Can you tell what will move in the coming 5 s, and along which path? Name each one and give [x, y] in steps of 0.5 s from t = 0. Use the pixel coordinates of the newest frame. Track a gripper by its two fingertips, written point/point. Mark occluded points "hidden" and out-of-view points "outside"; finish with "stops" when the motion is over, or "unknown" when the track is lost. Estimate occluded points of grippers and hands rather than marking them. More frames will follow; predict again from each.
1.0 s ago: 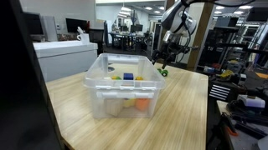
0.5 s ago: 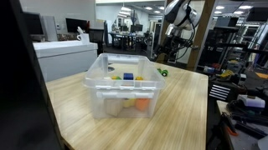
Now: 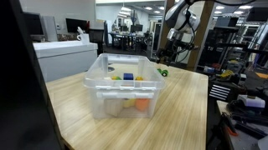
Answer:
green toy car: [162, 72] [162, 72] [162, 72] [162, 72] [162, 72] [162, 72] [160, 68] [149, 53] [138, 42] [138, 56] [139, 70]
gripper: [167, 66]/[158, 64] [166, 68]/[158, 67] [164, 66]/[158, 66] [163, 68]/[159, 70] [165, 72]/[163, 74] [164, 73]/[163, 76] [163, 71]/[162, 73] [152, 55]/[151, 57] [135, 38]/[134, 39] [136, 45]/[139, 47] [144, 60]/[149, 63]

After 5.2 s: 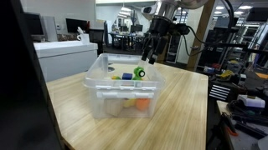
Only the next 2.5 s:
green toy car: [139, 76] [129, 81] [126, 82] stops
gripper: [144, 61]/[150, 64] [144, 59]/[151, 62] [142, 47]/[147, 49] [143, 45]/[141, 42] [141, 35]/[132, 26] [141, 28]/[129, 19]

